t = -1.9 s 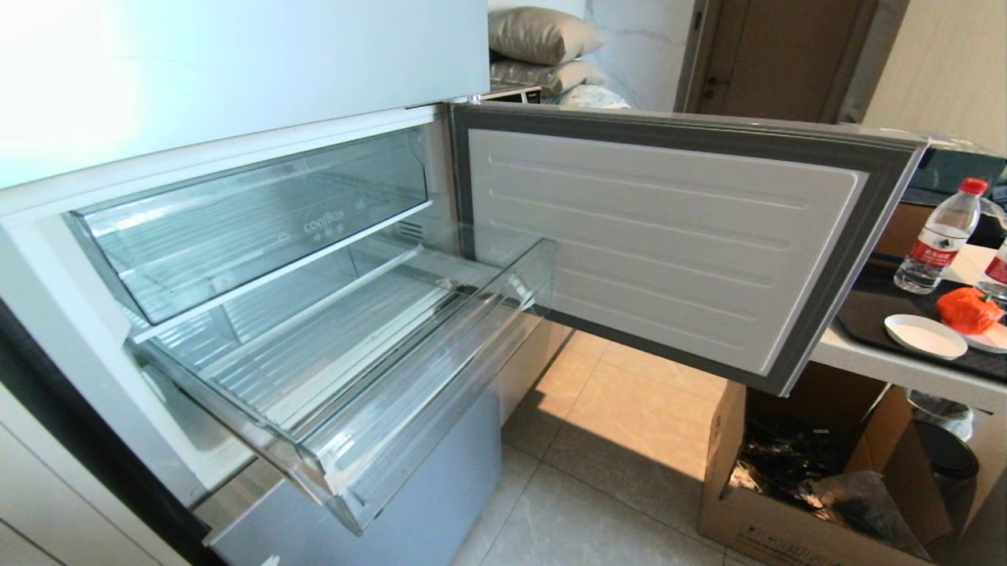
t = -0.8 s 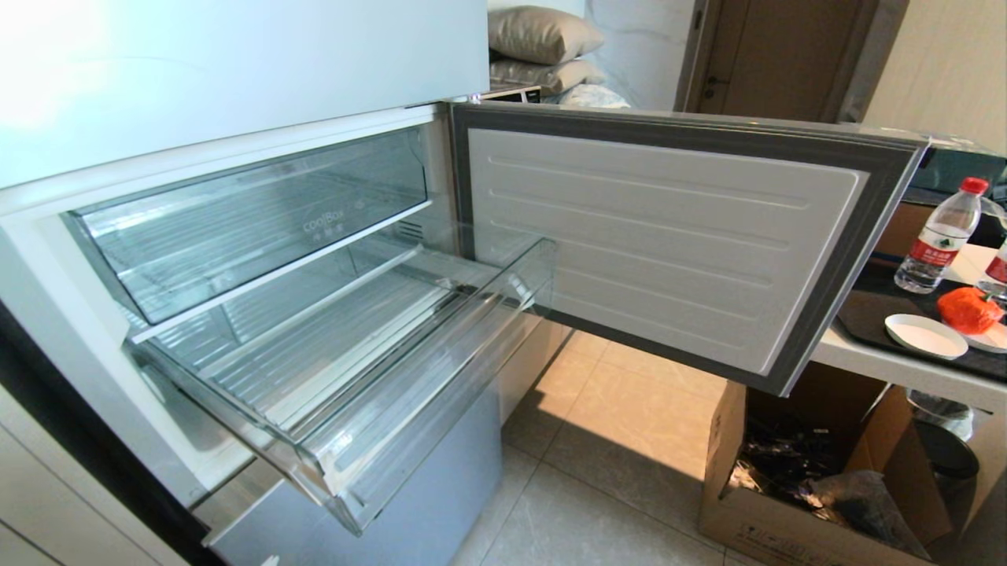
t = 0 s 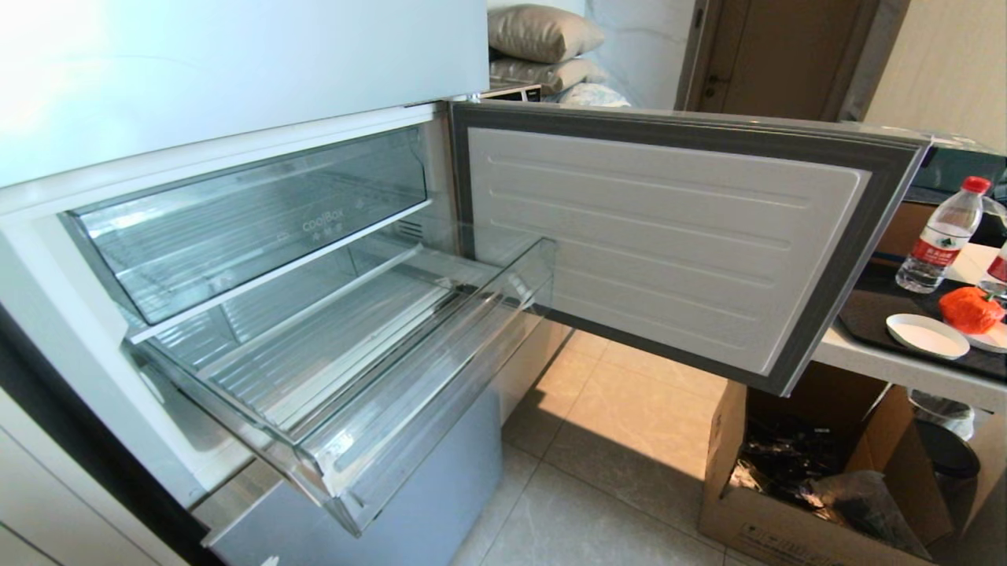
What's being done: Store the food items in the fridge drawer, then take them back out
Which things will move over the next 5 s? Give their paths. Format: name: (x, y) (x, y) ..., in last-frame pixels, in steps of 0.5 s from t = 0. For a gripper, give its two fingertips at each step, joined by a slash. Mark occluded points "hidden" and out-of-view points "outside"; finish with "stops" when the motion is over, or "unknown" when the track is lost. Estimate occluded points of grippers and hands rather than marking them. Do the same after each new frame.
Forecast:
red round fruit: hidden (954, 305) (949, 308) (941, 312) (937, 314) (935, 317) stops
robot's right gripper: outside (932, 293)/(983, 302) (913, 304)/(962, 314) (907, 306)/(955, 315) (900, 308)/(966, 319) (896, 312)/(973, 325) (903, 283)/(988, 295) (894, 273)/(977, 283) (884, 277)/(965, 286) (873, 277)/(953, 285) (865, 281)/(944, 290)

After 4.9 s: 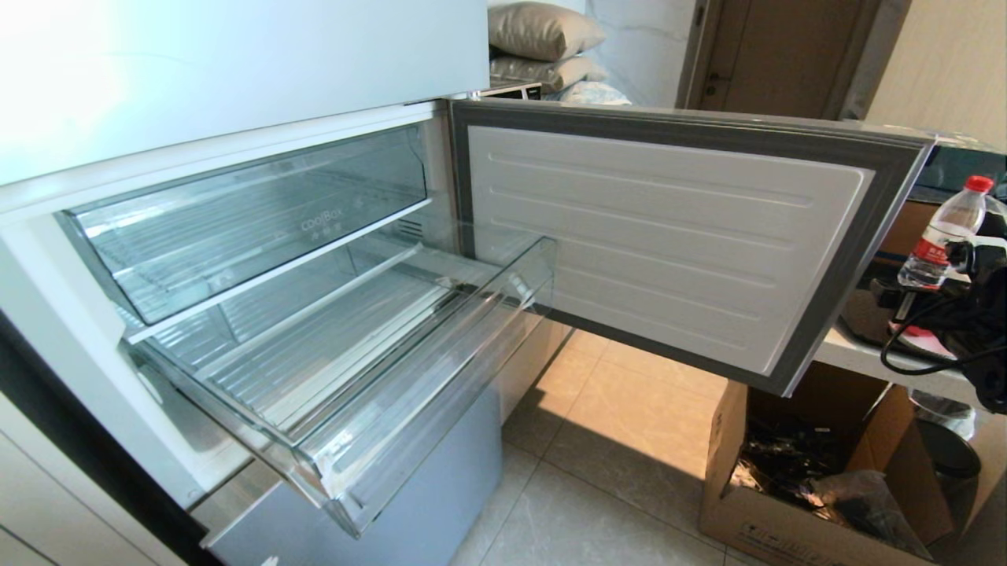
robot's right gripper: (869, 280)/(948, 289) (853, 283)/(931, 293) (853, 280)/(930, 290) (885, 278)/(968, 293) (929, 286)/(1005, 312) (967, 271)/outside outside (995, 266)/(1005, 338) (971, 275)/(980, 344) (958, 277)/(965, 346) (952, 281)/(960, 350)

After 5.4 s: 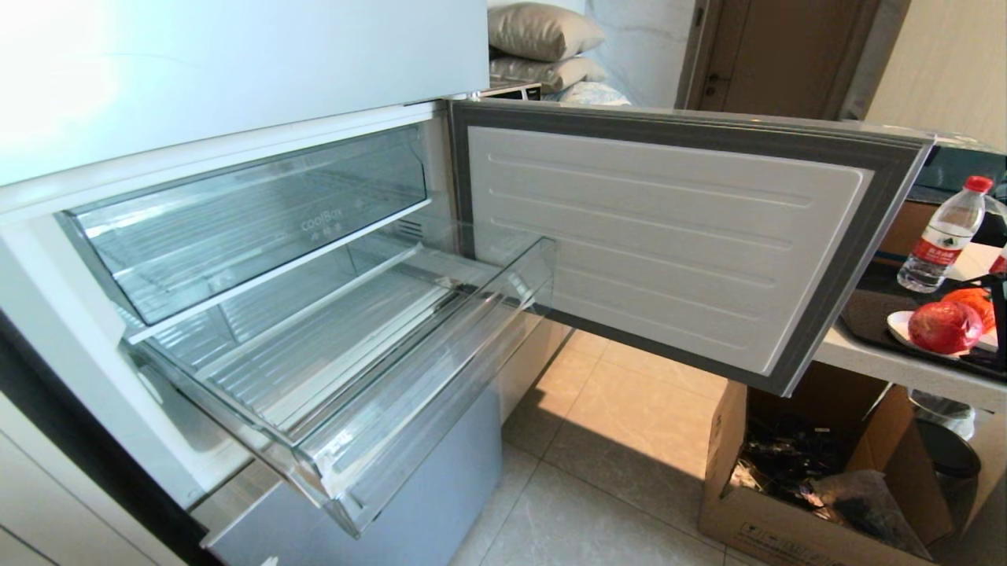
red round fruit: (944, 327) (938, 324) (932, 320) (940, 320) (957, 322) (940, 312) (934, 297) (930, 287) (931, 291) (939, 295) (934, 306)
robot's right gripper: (948, 285)/(955, 353) (948, 296)/(952, 340) (948, 301)/(952, 334) (955, 289)/(961, 322) (964, 296)/(987, 324) (942, 289)/(972, 309) (923, 270)/(955, 285) (921, 271)/(957, 280) (919, 278)/(959, 284) (924, 285)/(966, 291) (916, 296)/(957, 303)

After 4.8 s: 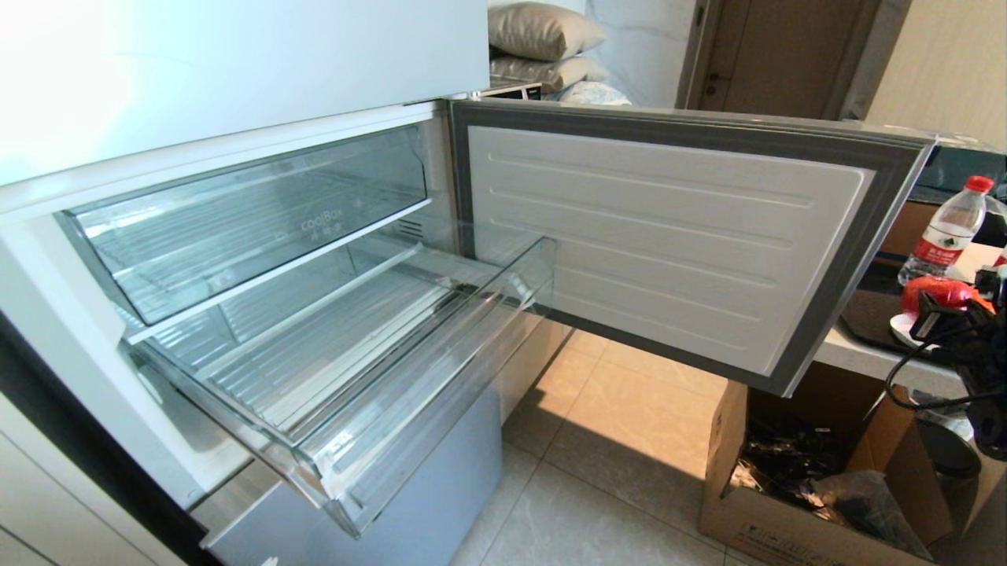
robot's right gripper: (920, 292)/(961, 299) (908, 299)/(949, 306) (907, 299)/(949, 306) (905, 307)/(946, 314) (900, 312)/(951, 321) (896, 313)/(969, 327) (942, 295)/(999, 304) outside (1003, 451)/(1005, 450) outside outside

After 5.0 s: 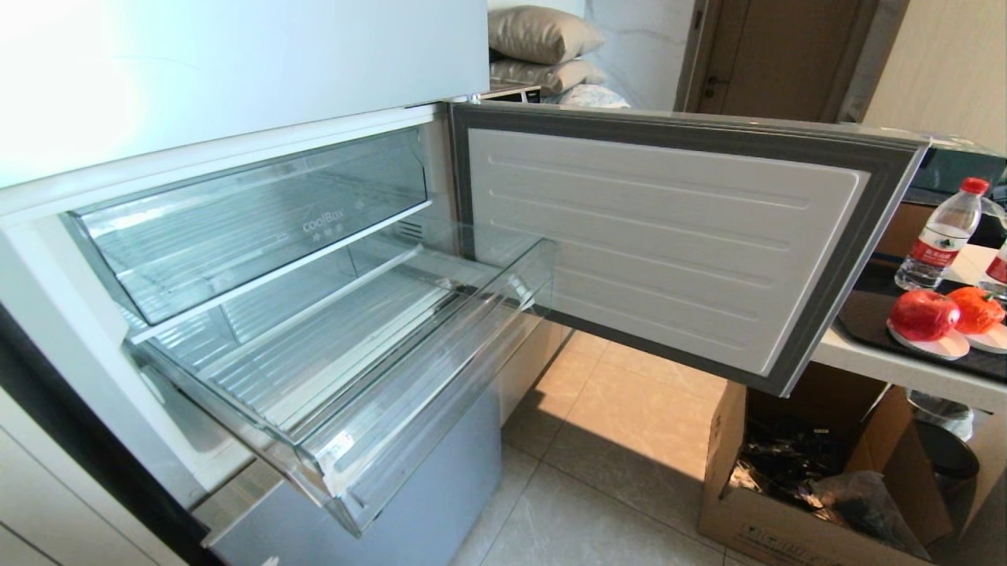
clear plastic fridge drawer: (352, 355) (443, 349) (533, 342) (630, 337) (683, 344) (681, 343) (660, 325) (638, 307) (619, 290) (615, 286) (610, 282)
robot's right gripper: outside outside outside outside outside (910, 564)/(911, 564) (794, 467)/(795, 467) (709, 385)/(710, 385) (648, 322)/(649, 323) (723, 355)/(724, 355) (925, 498)/(927, 498)

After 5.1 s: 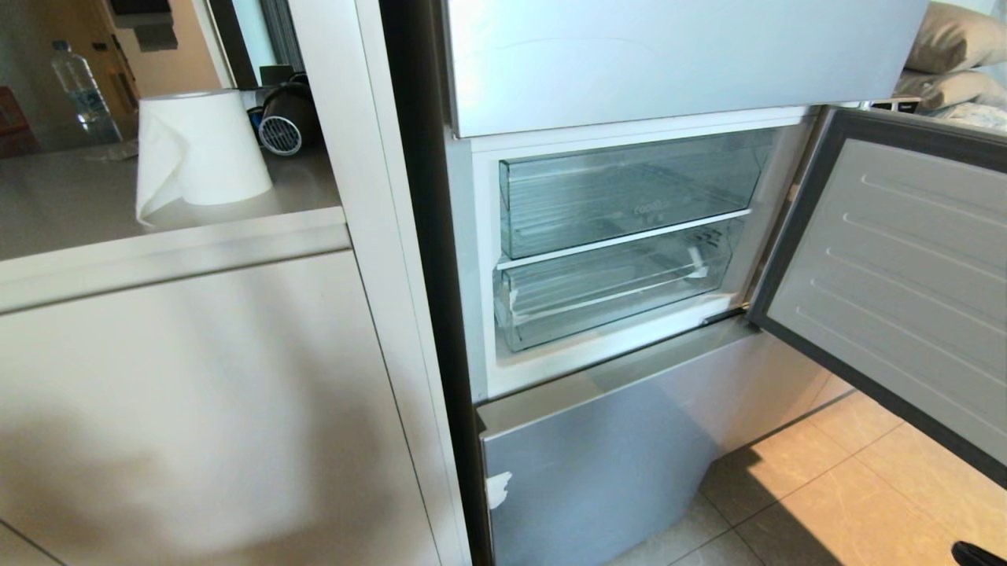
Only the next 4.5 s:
clear plastic fridge drawer: (609, 281) (609, 281) (605, 280) (551, 278) (431, 283) (379, 288) stops
robot's right gripper: (958, 544)/(960, 544) outside outside outside outside outside outside outside outside outside

